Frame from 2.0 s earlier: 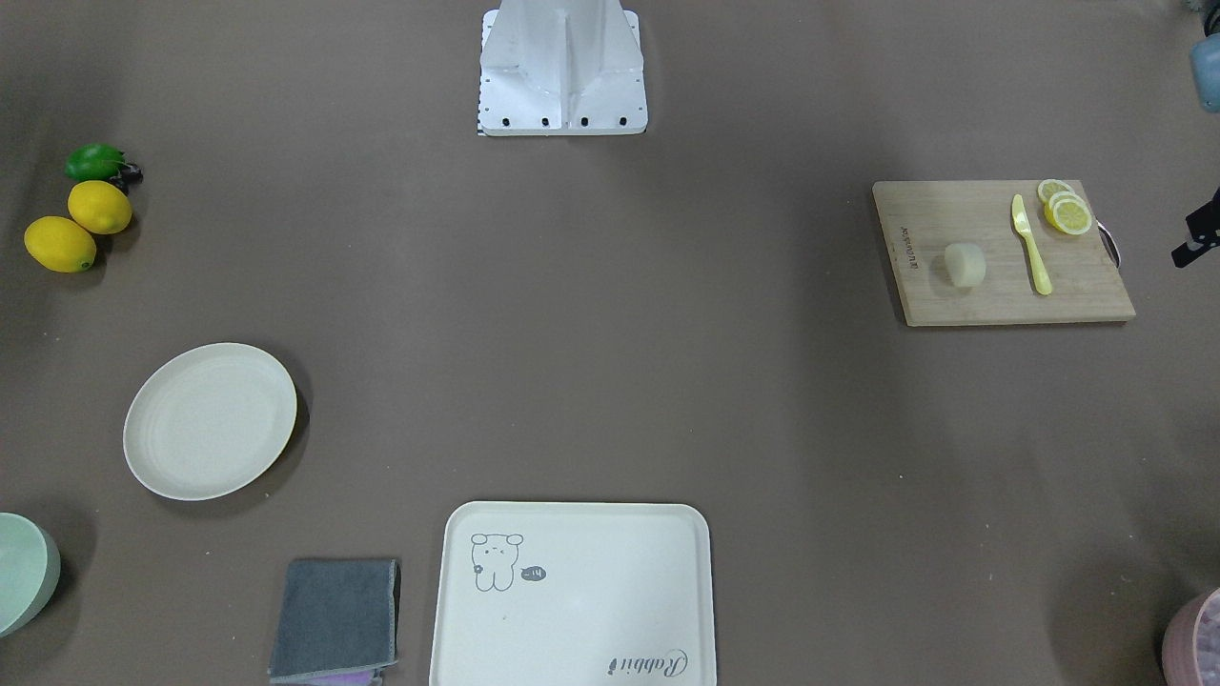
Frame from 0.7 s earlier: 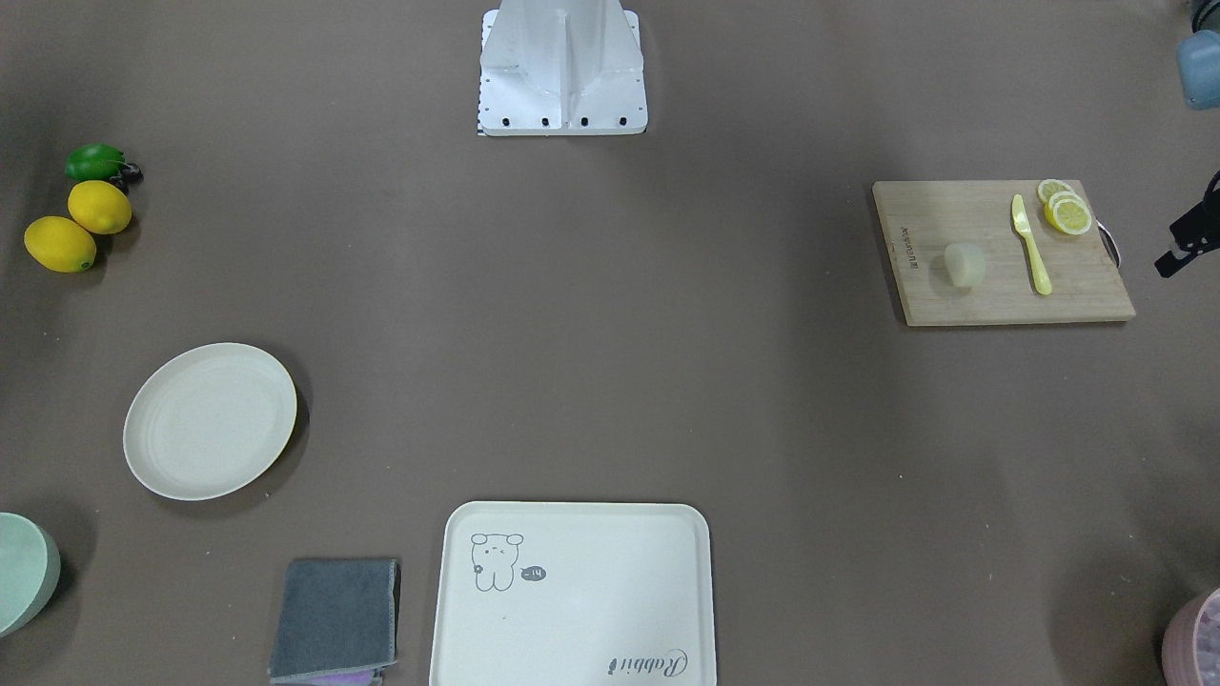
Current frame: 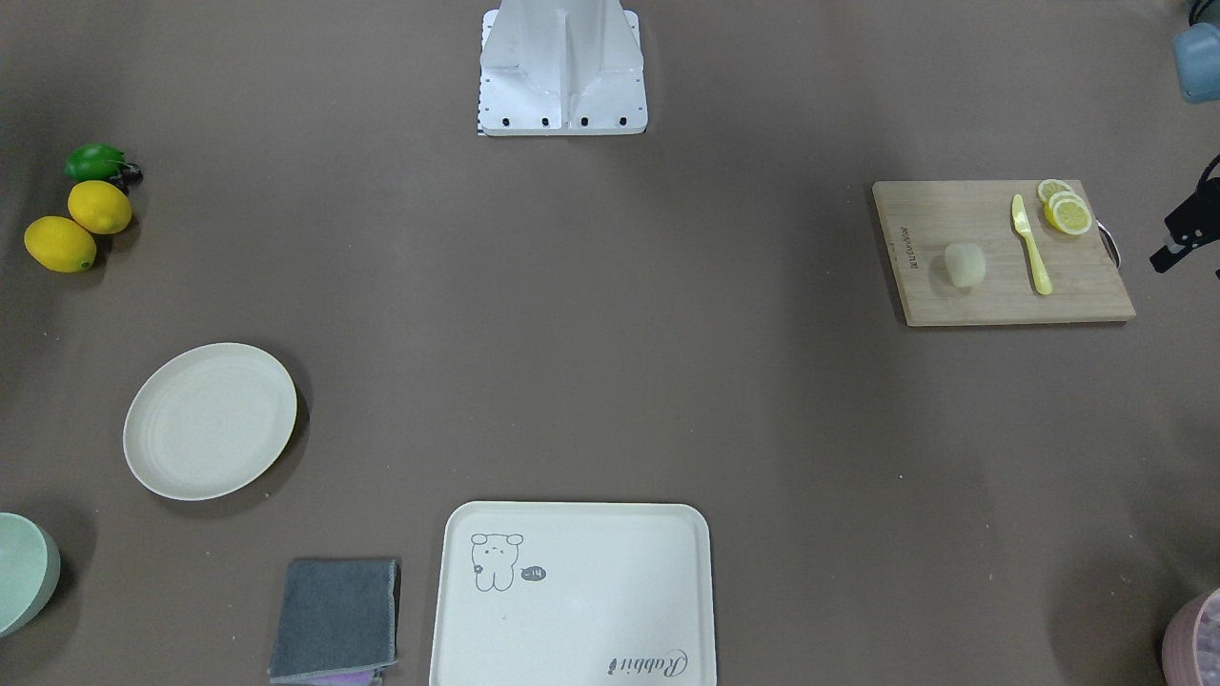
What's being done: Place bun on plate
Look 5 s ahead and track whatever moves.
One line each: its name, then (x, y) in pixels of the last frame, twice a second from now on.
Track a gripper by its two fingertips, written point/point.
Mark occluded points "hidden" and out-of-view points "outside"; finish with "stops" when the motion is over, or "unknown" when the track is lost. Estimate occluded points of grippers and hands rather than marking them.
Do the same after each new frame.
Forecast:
round white plate: (210, 421) (210, 421) (210, 421) (210, 421) (210, 421) (210, 421) (210, 421) (219, 415) (227, 409) (376, 350) (526, 290)
robot's left gripper: outside/(1158, 265) (1218, 269)/(1149, 253) (1213, 269)/(1144, 253) (1218, 271)/(1149, 257) (1218, 272)/(1149, 257) (1214, 275)/(1144, 259) (1213, 275)/(1143, 259) (1213, 275)/(1143, 260) (1207, 279)/(1138, 264) (1097, 281)/(1035, 273) (1035, 264)/(977, 260)
robot's right gripper: outside outside outside (50, 332)/outside (128, 370)/(56, 401) (151, 405)/(81, 425) (156, 409)/(91, 419) (157, 409)/(113, 415) (164, 407)/(160, 408) (335, 339)/(332, 340) (493, 271)/(491, 271)

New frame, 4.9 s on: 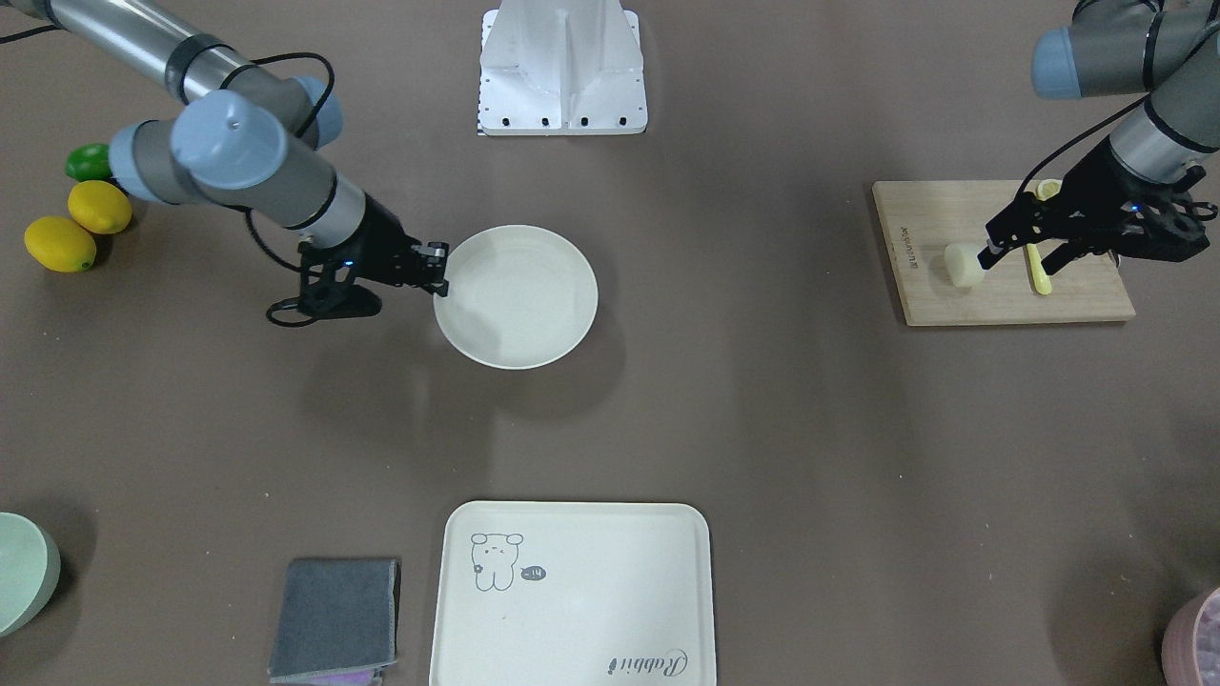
round white plate: (515, 295) (571, 267) stops
pale cream bun: (965, 265) (965, 265) (955, 263) (945, 261) (935, 259) (839, 277) (722, 276) (663, 270) (623, 263) (584, 257) (575, 258)
robot's left gripper: (1039, 268)/(980, 263) (1027, 252)/(973, 248) (1010, 260)/(958, 256) (968, 263)/(935, 261) (936, 257)/(930, 256) (851, 280)/(845, 279) (698, 274)/(693, 274) (591, 258)/(586, 257) (580, 250)/(574, 250) (585, 252)/(568, 252) (595, 259)/(566, 259)
robot's right gripper: (475, 280)/(472, 281) (514, 260)/(510, 260) (528, 259)/(499, 260) (536, 258)/(479, 260) (535, 259)/(478, 260) (450, 279)/(392, 278) (276, 307)/(215, 313) (128, 300)/(64, 310) (77, 289)/(14, 298) (64, 282)/(2, 290) (61, 279)/outside

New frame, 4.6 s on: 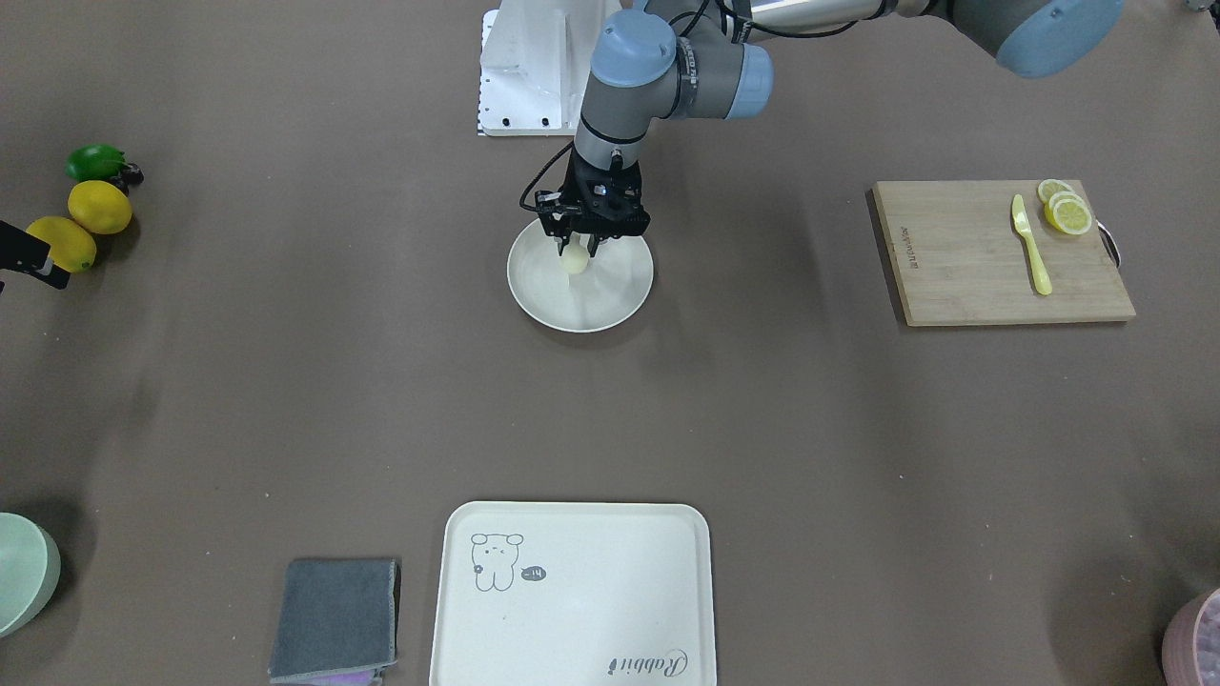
robot's left gripper: (591, 255)/(566, 254) (596, 261)/(566, 260) (602, 263)/(562, 262) (674, 272)/(605, 264) (918, 298)/(842, 281) (1120, 258)/(1045, 241) (1206, 246)/(1131, 231) outside/(1190, 221) outside outside outside
robot's right gripper: (63, 281)/(1, 289) (61, 278)/outside (57, 279)/outside outside outside outside outside stops

